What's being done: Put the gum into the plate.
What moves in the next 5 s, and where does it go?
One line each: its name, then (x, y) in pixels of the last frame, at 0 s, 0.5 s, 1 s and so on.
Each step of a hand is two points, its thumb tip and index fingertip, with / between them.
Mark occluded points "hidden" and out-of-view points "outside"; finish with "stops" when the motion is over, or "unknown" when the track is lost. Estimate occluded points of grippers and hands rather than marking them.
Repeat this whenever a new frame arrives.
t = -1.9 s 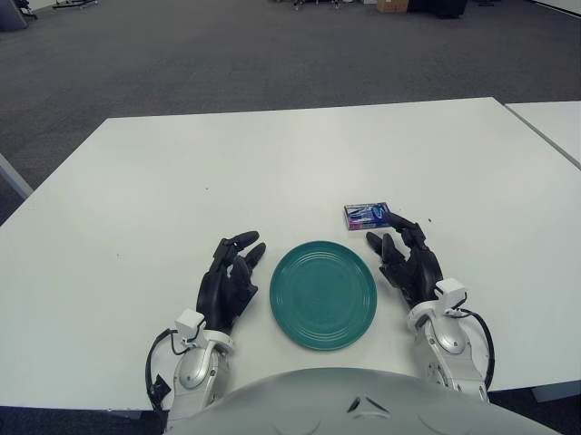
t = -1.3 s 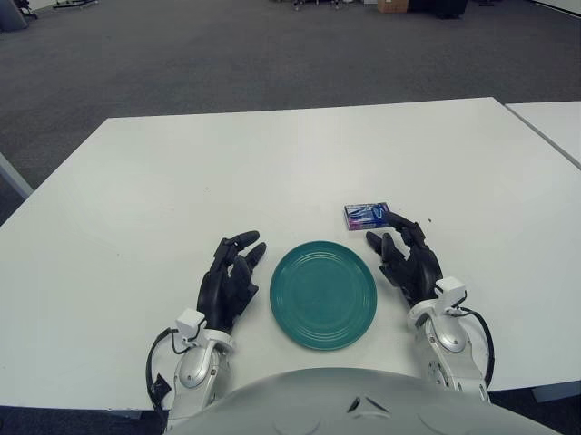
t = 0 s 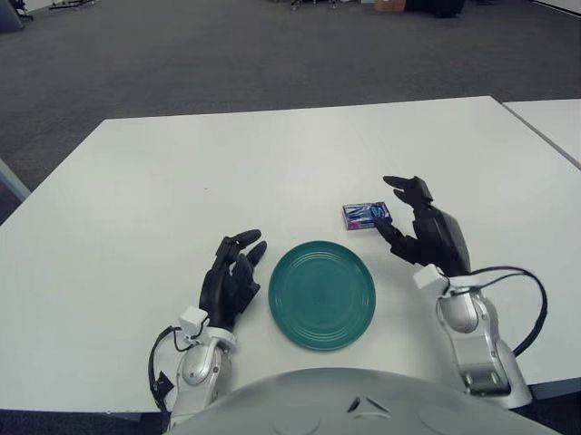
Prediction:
right robot hand: (375, 219)/(384, 178) (356, 218)/(352, 178) (351, 230)/(344, 190) (346, 241)/(335, 202) (351, 242)/(338, 203) (355, 239)/(340, 200) (359, 236)/(343, 197) (358, 229)/(346, 195) (356, 221)/(349, 192) (354, 214)/(352, 191) (351, 214)/(350, 194)

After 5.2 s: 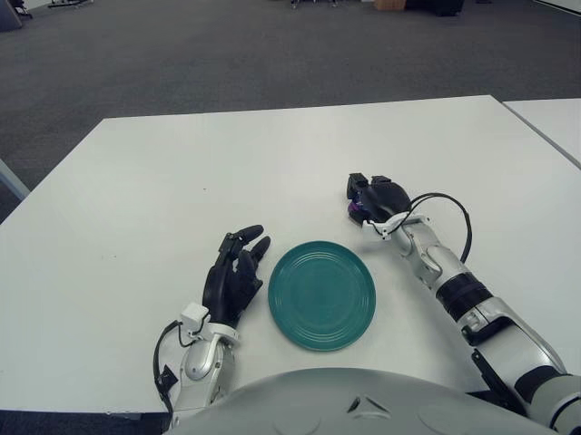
blue gum pack: (370, 207) (369, 206) (368, 196) (367, 184) (366, 172) (354, 191) (340, 218) (326, 246) (326, 279) (330, 289) (332, 290)
right robot hand: (350, 214)/(349, 196) (349, 213)/(347, 195) (348, 205)/(346, 187) (348, 194)/(346, 178) (348, 184)/(345, 169) (336, 206)/(332, 188) (321, 236)/(315, 215) (307, 266)/(298, 242) (308, 299)/(295, 277) (310, 310)/(288, 280) (310, 306)/(280, 261)

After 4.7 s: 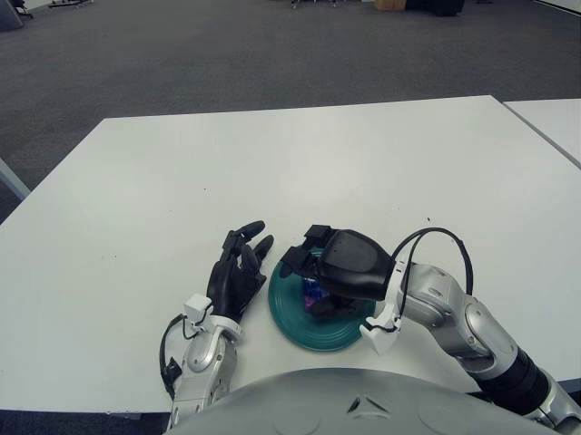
left robot hand: (246, 246)/(263, 223) (246, 246)/(262, 220) (247, 246)/(262, 218) (245, 248)/(261, 219) (244, 254)/(261, 223) (241, 260)/(259, 228) (241, 261)/(259, 231) (243, 263)/(260, 233) (242, 263)/(258, 233) (239, 263)/(255, 233) (236, 263)/(247, 232)
right robot hand: (310, 311)/(281, 275) (310, 303)/(279, 252) (309, 296)/(277, 230) (322, 251)/(310, 197) (366, 225)/(358, 193) (393, 232)/(379, 211) (395, 232)/(384, 209) (389, 232)/(381, 208) (382, 238)/(377, 211) (379, 243)/(374, 213) (380, 246)/(375, 213)

